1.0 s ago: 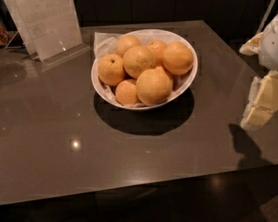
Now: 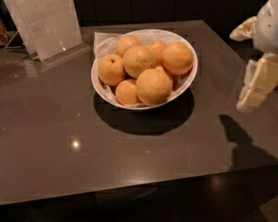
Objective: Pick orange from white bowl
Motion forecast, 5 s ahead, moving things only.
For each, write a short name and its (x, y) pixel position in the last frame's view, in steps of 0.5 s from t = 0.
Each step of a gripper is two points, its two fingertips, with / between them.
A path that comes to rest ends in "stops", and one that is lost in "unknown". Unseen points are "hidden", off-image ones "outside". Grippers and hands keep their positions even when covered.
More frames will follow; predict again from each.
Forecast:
robot gripper: (242, 109)/(231, 36) (225, 85)/(208, 20) (217, 78)/(200, 16) (211, 77)/(195, 16) (203, 77)/(187, 19) (195, 76)/(180, 22) (187, 78)/(175, 27) (181, 80)/(172, 34) (178, 80)/(170, 41) (175, 75)/(171, 43) (174, 73)/(171, 43)

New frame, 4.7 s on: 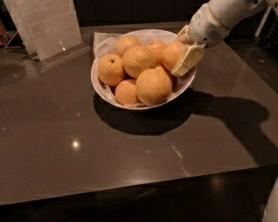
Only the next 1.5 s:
orange: (177, 57) (176, 55) (181, 49) (193, 49)
robot gripper: (175, 74)/(171, 44) (173, 72)/(170, 42) (178, 66)/(175, 36) (188, 68)/(188, 34)

